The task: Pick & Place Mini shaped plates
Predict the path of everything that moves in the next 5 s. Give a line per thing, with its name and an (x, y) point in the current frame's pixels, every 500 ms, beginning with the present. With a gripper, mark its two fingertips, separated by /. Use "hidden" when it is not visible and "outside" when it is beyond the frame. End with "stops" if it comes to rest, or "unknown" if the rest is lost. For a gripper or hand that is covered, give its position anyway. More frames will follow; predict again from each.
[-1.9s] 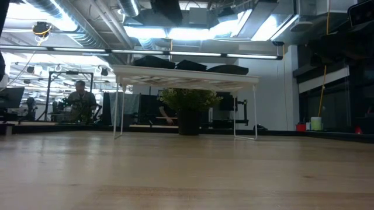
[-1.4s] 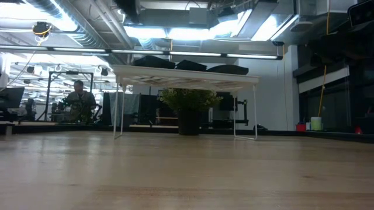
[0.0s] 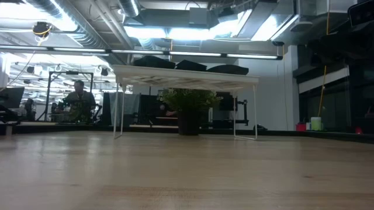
black leaf-shaped mini plate: hidden hidden hidden hidden hidden hidden hidden hidden hidden (15, 113) (66, 88)
robot's left gripper: outside outside outside outside outside outside outside outside outside outside (38, 57)/(38, 57)

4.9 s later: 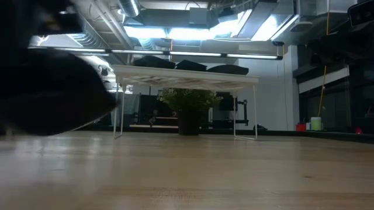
black leaf-shaped mini plate: (54, 93) (117, 65) (179, 36) (215, 26) (225, 29) (228, 44) (229, 59) (228, 65) (228, 68) stops
robot's left gripper: (3, 68)/(3, 68) (135, 26)/(135, 26) (180, 12)/(180, 12) (208, 18)/(208, 18) (215, 30)/(215, 30) (217, 50)/(217, 50) (216, 61)/(216, 61) (217, 62)/(214, 65) (215, 43)/(213, 46) (199, 45)/(196, 47) (193, 45)/(191, 45)

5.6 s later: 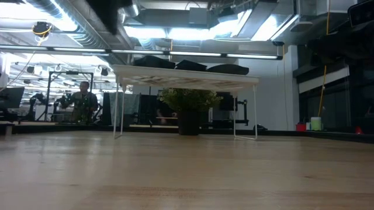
black square mini plate: hidden hidden hidden hidden hidden hidden hidden (85, 19) (147, 18) (186, 29) (192, 41)
robot's left gripper: (116, 36)/(114, 33) (34, 20)/(22, 11) outside outside outside outside outside (76, 17)/(76, 17) (149, 14)/(149, 14) (181, 32)/(181, 32) (196, 44)/(196, 44)

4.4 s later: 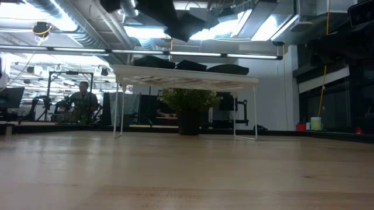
black square mini plate: (185, 27) (191, 39) (194, 49) (185, 55) (189, 52) (187, 52) (184, 53) (186, 57) (188, 64) stops
robot's left gripper: (177, 30)/(177, 30) (190, 45)/(190, 45) (195, 48)/(195, 48) (187, 54)/(187, 54) (191, 50)/(191, 50) (192, 46)/(192, 46) (187, 50)/(187, 50) (187, 55)/(187, 54) (190, 52)/(193, 51) (192, 50)/(194, 49) (185, 52)/(185, 52)

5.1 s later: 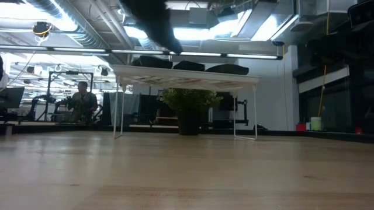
robot's left gripper: (181, 53)/(182, 52) (139, 39)/(136, 36) (112, 40)/(108, 36) (110, 49)/(106, 46) (105, 54)/(102, 51) (101, 57)/(98, 55) stops

